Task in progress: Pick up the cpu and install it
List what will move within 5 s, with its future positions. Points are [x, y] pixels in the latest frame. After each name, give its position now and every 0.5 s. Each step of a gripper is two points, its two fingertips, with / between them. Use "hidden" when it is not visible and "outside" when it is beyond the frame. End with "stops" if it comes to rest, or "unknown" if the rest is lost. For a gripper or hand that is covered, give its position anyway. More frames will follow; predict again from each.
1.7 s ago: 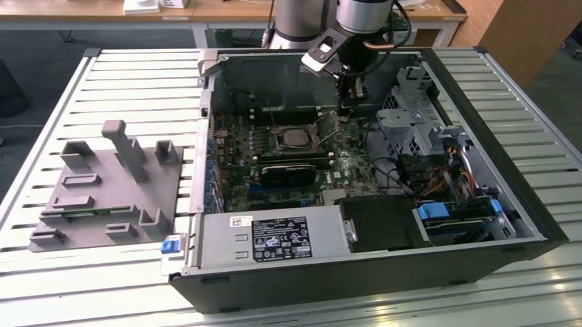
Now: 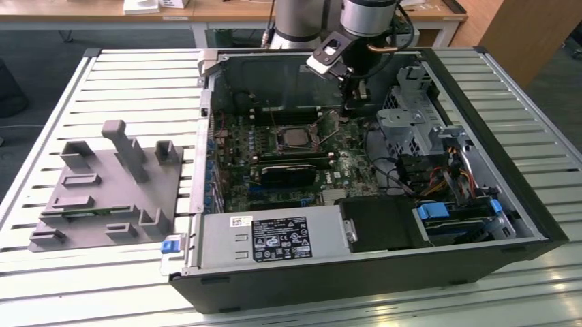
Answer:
gripper: [347, 126]/[347, 126] [346, 127]/[346, 127] [345, 128]/[345, 128] [344, 128]/[344, 128] [343, 128]/[343, 128] [341, 128]/[341, 128] [339, 128]/[339, 128] [338, 129]/[338, 128] stops

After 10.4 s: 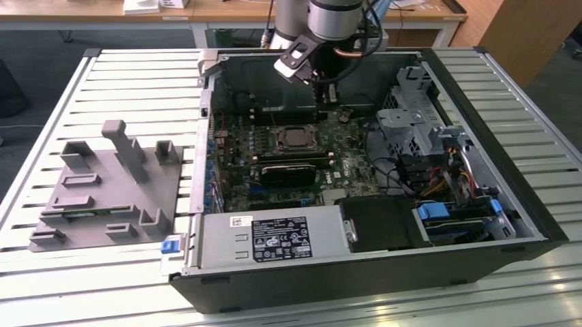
metal CPU socket lever: [316, 132] [315, 132] [314, 132] [314, 132] [313, 132] [312, 132] [311, 132] [310, 132] [308, 133] stops
gripper: [321, 130]/[321, 130] [319, 130]/[319, 130] [315, 131]/[315, 131] [314, 132]/[314, 132] [312, 134]/[311, 134] [308, 135]/[308, 135] [307, 135]/[307, 135] [305, 136]/[305, 136] [302, 137]/[302, 137] [298, 139]/[298, 139] [295, 141]/[295, 141]

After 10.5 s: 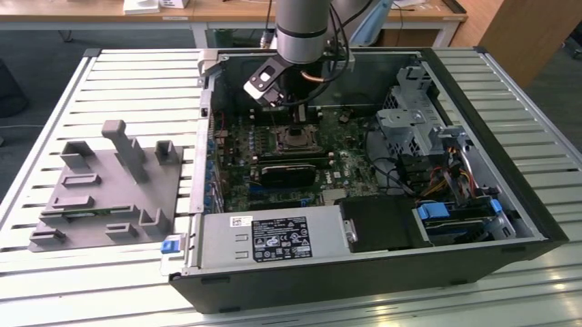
gripper: [296, 146]/[296, 146] [296, 145]/[296, 144] [296, 144]/[296, 144] [296, 143]/[296, 143] [296, 142]/[296, 142] [296, 141]/[296, 141] [296, 140]/[296, 140] [296, 139]/[296, 139] [296, 138]/[296, 138] [297, 136]/[296, 136] [297, 132]/[297, 132]

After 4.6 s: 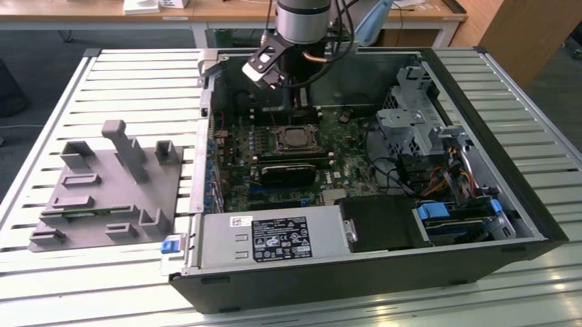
gripper: [297, 135]/[297, 135] [297, 131]/[297, 131] [297, 126]/[297, 126] [297, 122]/[297, 122] [298, 116]/[298, 116] stops

